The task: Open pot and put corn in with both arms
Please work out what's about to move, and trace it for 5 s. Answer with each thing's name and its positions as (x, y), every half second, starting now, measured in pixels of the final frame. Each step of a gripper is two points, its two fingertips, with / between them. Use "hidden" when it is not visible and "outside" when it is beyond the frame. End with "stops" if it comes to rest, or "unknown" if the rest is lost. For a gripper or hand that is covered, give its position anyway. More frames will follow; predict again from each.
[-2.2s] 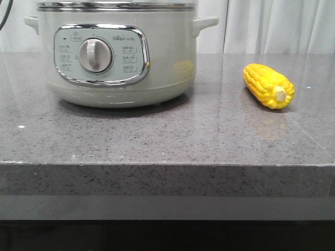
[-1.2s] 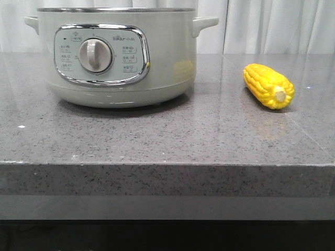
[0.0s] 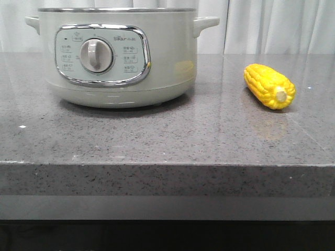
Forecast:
yellow corn cob: (269, 86) (269, 86) (269, 86) (269, 86) (274, 57) hidden hidden hidden hidden hidden hidden
right gripper: outside (296, 47)/(334, 46) (265, 65)/(303, 63) (247, 85)/(281, 78) (253, 62)/(284, 51) outside outside (114, 30)/(146, 24) (117, 24)/(139, 19) (135, 10)/(160, 6) outside

